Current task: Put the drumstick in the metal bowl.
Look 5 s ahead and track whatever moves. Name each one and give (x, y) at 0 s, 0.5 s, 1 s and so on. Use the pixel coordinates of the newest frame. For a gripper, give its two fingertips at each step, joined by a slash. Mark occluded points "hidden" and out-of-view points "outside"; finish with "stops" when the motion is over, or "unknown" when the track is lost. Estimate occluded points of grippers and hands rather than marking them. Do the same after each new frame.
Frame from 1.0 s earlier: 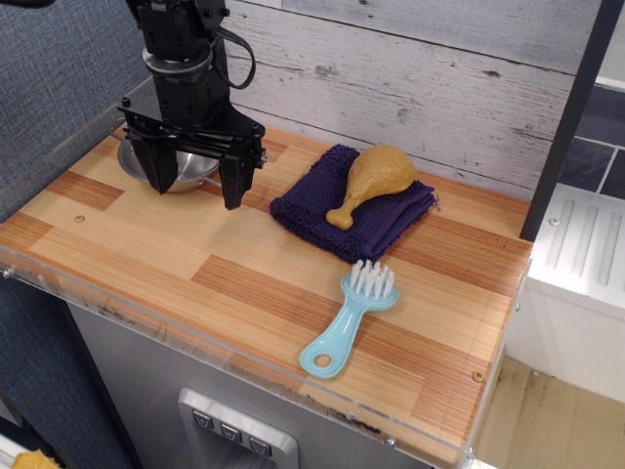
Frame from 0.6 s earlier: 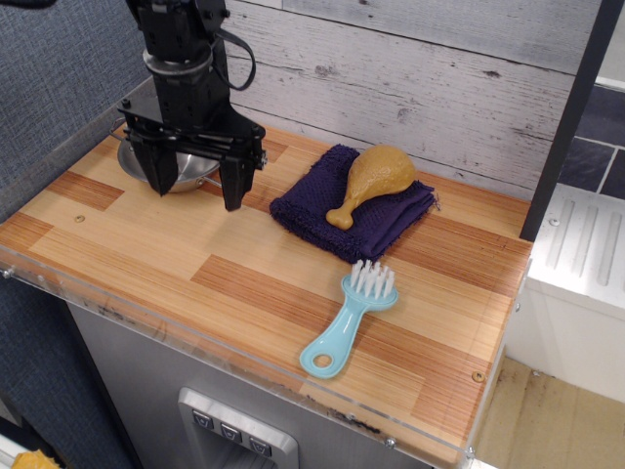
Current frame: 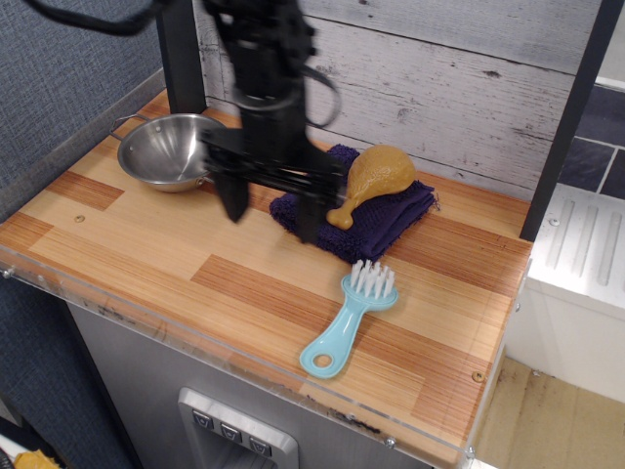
toy chicken drumstick: (375, 179) (375, 179) (375, 179) (373, 178) (364, 171) (302, 112) (162, 90) (150, 102) (186, 97) (192, 129) (187, 133)
black robot gripper: (235, 221)/(309, 242) (286, 199)/(357, 218) (297, 198)/(366, 216) (303, 213)/(360, 230) (316, 217)/(349, 228) (253, 166)/(286, 173) (117, 148)/(151, 151) (112, 161)/(144, 162) (148, 153)/(179, 155) (142, 143)/(189, 150) (139, 125)/(203, 140)

